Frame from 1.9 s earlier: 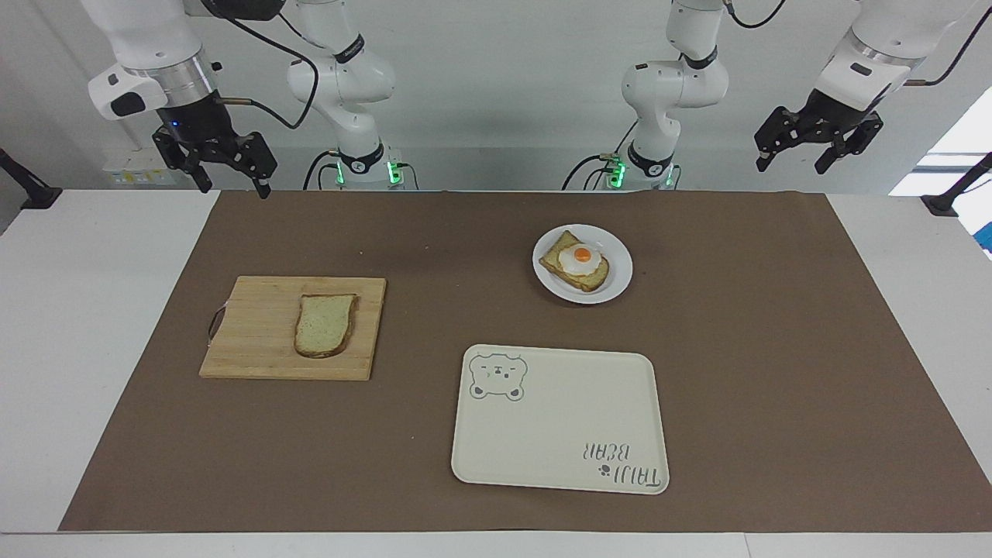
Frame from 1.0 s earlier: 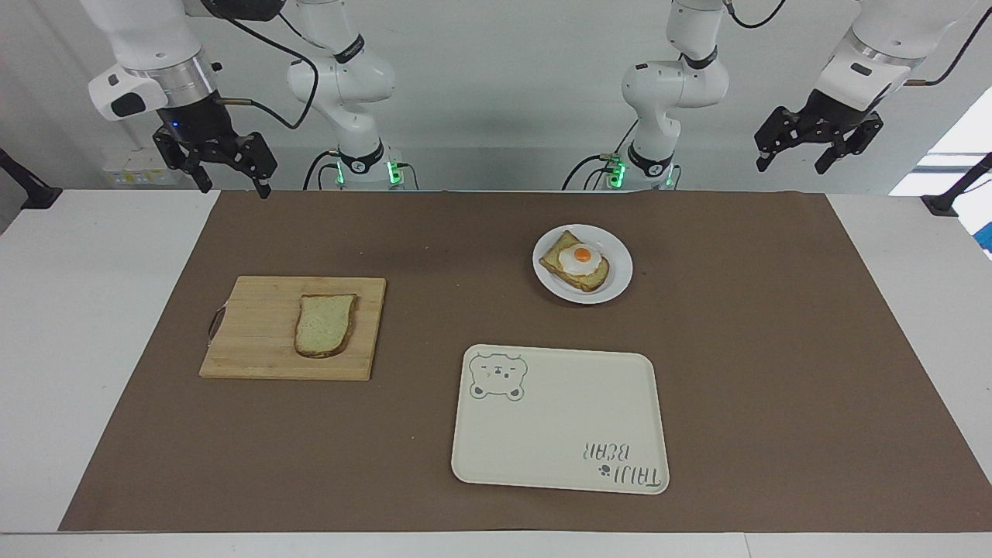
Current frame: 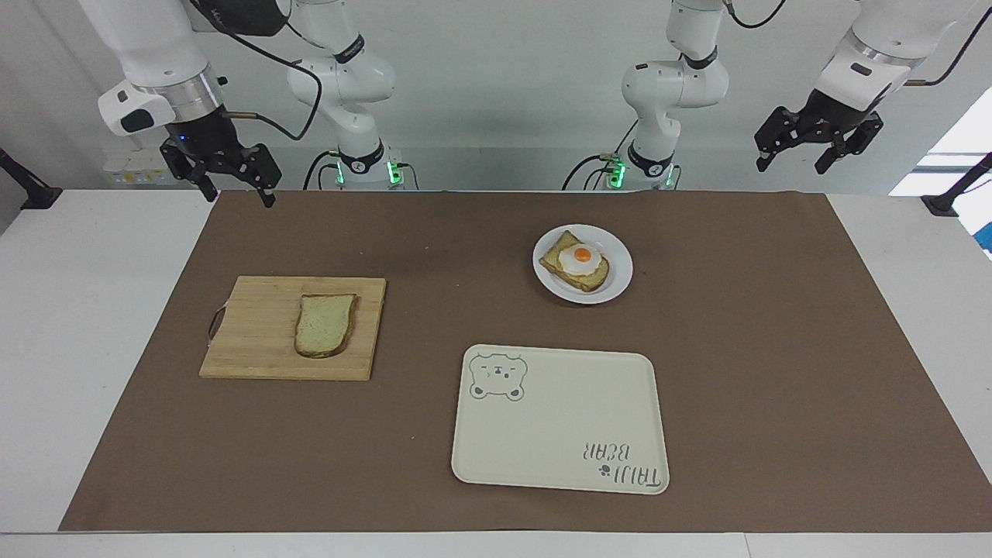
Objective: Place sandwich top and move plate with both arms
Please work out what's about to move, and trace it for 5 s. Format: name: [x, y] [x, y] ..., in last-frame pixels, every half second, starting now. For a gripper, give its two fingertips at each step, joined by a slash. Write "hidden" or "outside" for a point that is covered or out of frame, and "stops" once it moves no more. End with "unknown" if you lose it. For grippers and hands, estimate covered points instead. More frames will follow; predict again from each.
plain bread slice: [324, 325] [324, 325] [324, 325] [324, 325] [324, 325] [324, 325] [324, 325] [325, 325] [338, 303] [393, 281] [460, 260]
robot's right gripper: [215, 199]/[268, 204] [221, 222]/[274, 227] [238, 269]/[288, 274] [250, 314]/[298, 316] [263, 335]/[305, 332] [273, 338]/[314, 336] [296, 340]/[307, 339] [299, 338]/[302, 338] [302, 315]/[305, 315] [367, 290]/[370, 290] [431, 272]/[435, 271]

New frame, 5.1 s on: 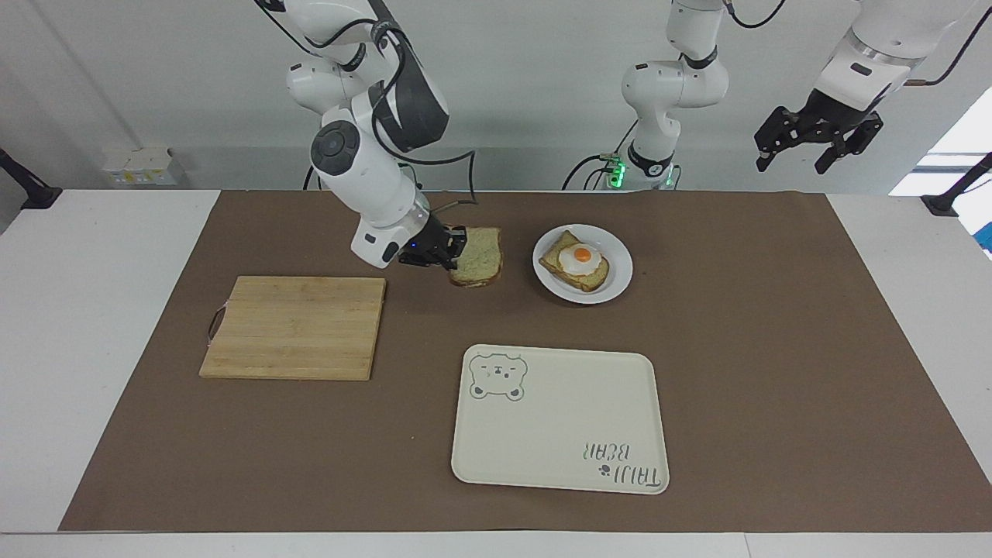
plain bread slice: [474, 256] [542, 250] [579, 258] [589, 264] stops
robot's left gripper: [764, 167]/[819, 169] [764, 167]/[819, 169] [764, 167]/[819, 169] [764, 167]/[819, 169] [764, 167]/[818, 169] [739, 166]/[790, 172] [688, 200]/[729, 213] [662, 232]/[696, 249] [641, 254]/[668, 270] [621, 263]/[639, 275] [613, 264]/[625, 272]
robot's right gripper: [450, 267]/[453, 266] [519, 259]/[522, 258] [563, 267]/[565, 266] [571, 273]/[574, 272] [563, 278]/[578, 273] [520, 294]/[562, 281] [443, 286]/[491, 278] [367, 264]/[419, 262] [312, 220]/[367, 223] [264, 185]/[318, 191] [241, 174]/[294, 181]

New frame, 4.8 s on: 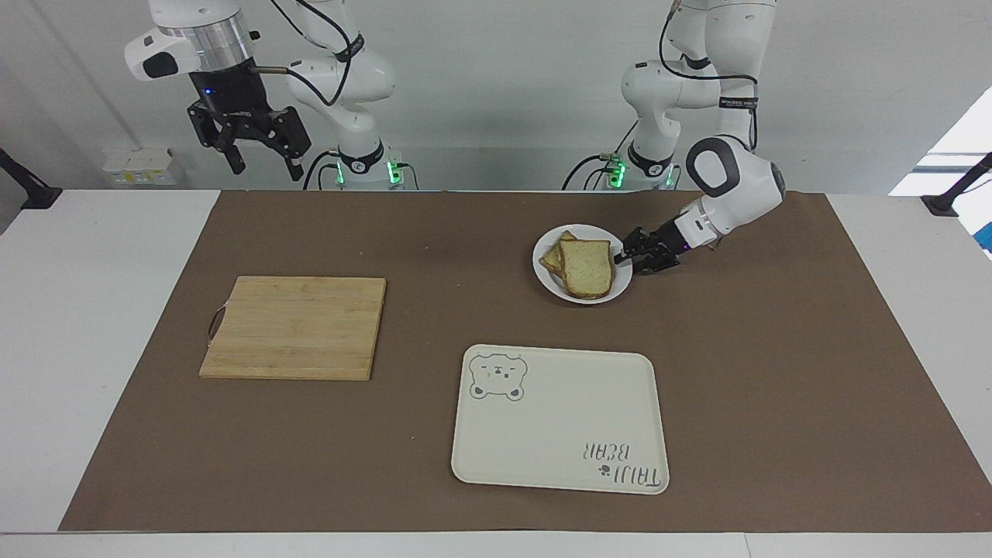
plain bread slice: [586, 268] [586, 268] [588, 272] [601, 291] [609, 314] [598, 356] [576, 399] [564, 421] stops
white round plate: [583, 263] [583, 264] [583, 267] [594, 286] [601, 309] [591, 350] [572, 391] [559, 412] stops
bread slice topped with egg: [575, 262] [575, 262] [575, 266] [585, 283] [590, 305] [578, 346] [559, 388] [548, 408] stops
robot's left gripper: [616, 263]/[631, 273] [611, 269]/[615, 271] [615, 273]/[616, 274] [631, 280]/[633, 282] [636, 311]/[637, 312] [630, 345]/[632, 346] [607, 390]/[609, 390] [593, 402]/[610, 404] [638, 369]/[675, 371] [689, 310]/[736, 310] [766, 241]/[818, 246]

